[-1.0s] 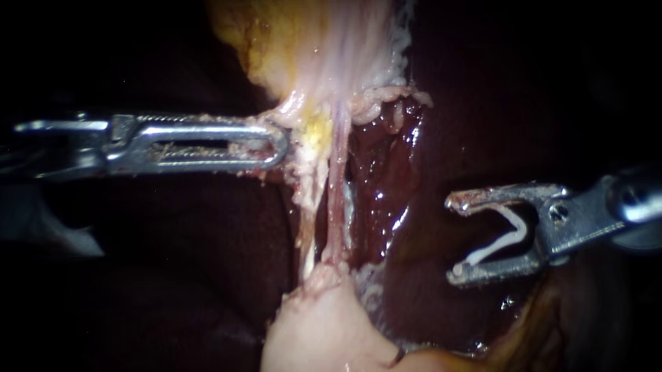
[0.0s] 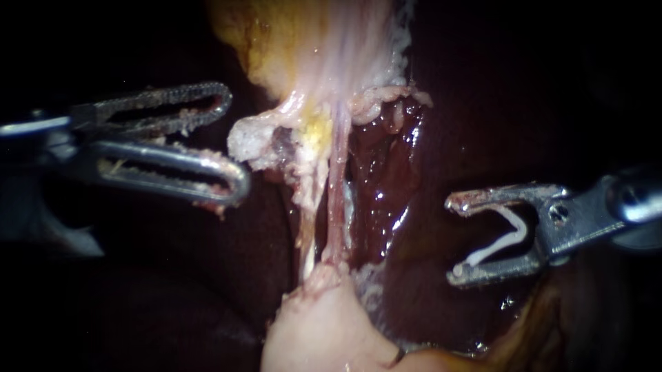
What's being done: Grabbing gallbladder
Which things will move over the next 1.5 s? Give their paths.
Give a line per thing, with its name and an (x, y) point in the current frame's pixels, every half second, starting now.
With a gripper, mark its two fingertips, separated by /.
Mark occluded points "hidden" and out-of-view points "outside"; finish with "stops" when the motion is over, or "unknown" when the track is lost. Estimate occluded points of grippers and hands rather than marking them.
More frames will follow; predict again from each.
left gripper: (247, 186)/(230, 100) (264, 184)/(247, 101) (294, 159)/(269, 101) (296, 131)/(281, 112)

